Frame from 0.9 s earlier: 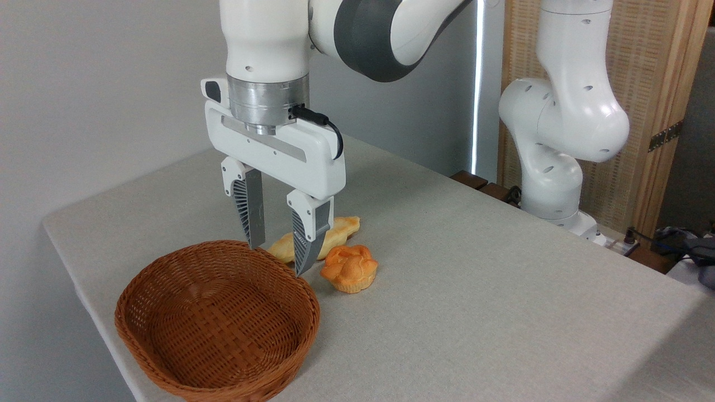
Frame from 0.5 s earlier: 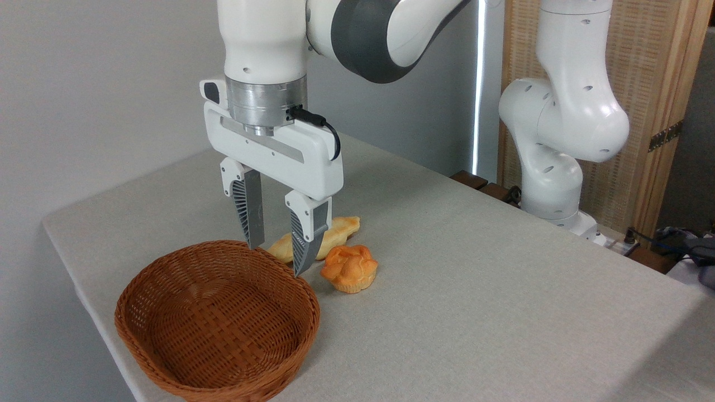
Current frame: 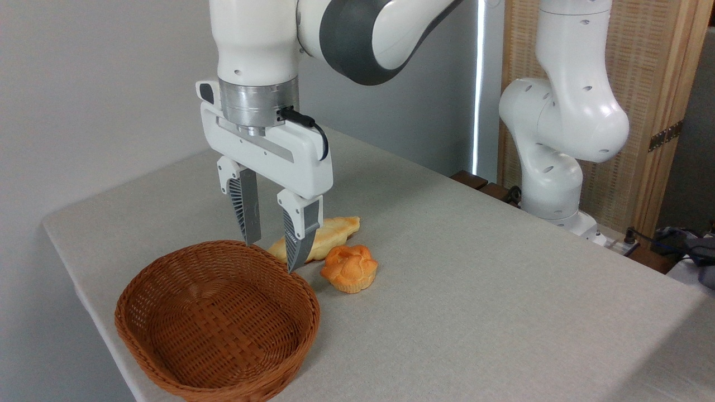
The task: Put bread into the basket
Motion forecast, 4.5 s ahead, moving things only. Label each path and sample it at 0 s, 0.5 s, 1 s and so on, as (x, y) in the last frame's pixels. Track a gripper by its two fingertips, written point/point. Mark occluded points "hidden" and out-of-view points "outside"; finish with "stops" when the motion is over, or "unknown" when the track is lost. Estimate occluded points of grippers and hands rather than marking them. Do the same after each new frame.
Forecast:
round orange bread bun: (350, 269) (350, 269) (350, 269) (346, 262) (343, 258) (332, 253) (304, 238) (278, 237) (259, 286) (244, 326)
robot gripper: (249, 245)/(290, 271) (275, 240)/(308, 267) (324, 247)/(351, 272) (342, 253)/(365, 279) (341, 257)/(360, 280) (329, 252)/(346, 272) (300, 237)/(318, 257) (273, 230)/(291, 252) (251, 257)/(272, 287) (234, 279)/(257, 315)

